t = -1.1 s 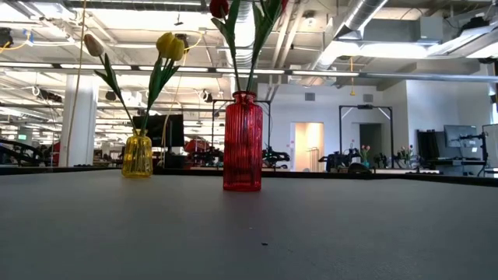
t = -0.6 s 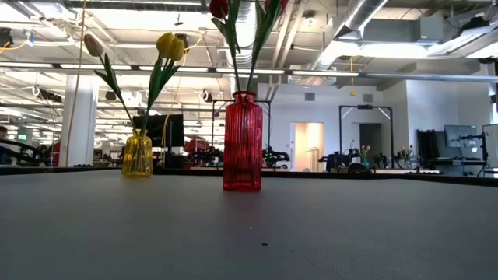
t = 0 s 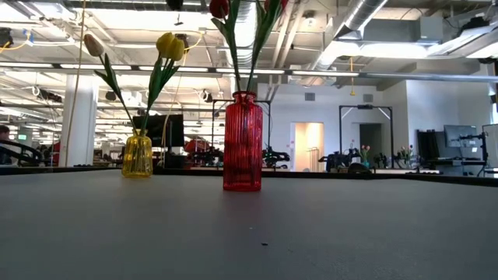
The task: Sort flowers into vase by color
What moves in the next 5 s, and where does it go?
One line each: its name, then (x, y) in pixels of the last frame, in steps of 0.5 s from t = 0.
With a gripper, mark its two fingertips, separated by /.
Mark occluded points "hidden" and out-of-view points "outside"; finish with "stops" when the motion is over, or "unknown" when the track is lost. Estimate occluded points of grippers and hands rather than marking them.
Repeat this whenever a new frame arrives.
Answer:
red tulip with green stem: (240, 33) (240, 39) (241, 48) (242, 58) (243, 69) (244, 77) stops
robot's left gripper: outside outside outside (245, 39)/(245, 39) (243, 46)/(243, 40) (212, 56)/(210, 51) (193, 25)/(191, 17) outside outside outside (139, 25)/(136, 13)
robot's right gripper: outside outside outside outside outside outside outside outside outside/(357, 6) (358, 22)/(356, 33) (376, 58)/(376, 58)

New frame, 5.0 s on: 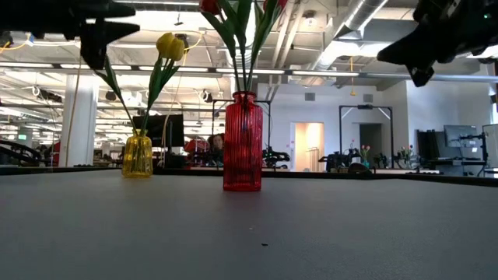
robot's left gripper: (139, 25)/(136, 13) (136, 44)/(134, 33) (139, 58)/(137, 47) (139, 87)/(138, 79) (137, 98)/(137, 91) stops
robot's right gripper: (376, 58)/(376, 58) (380, 76)/(380, 76) (378, 86)/(378, 86) (383, 103)/(382, 104) (385, 110)/(383, 111) stops

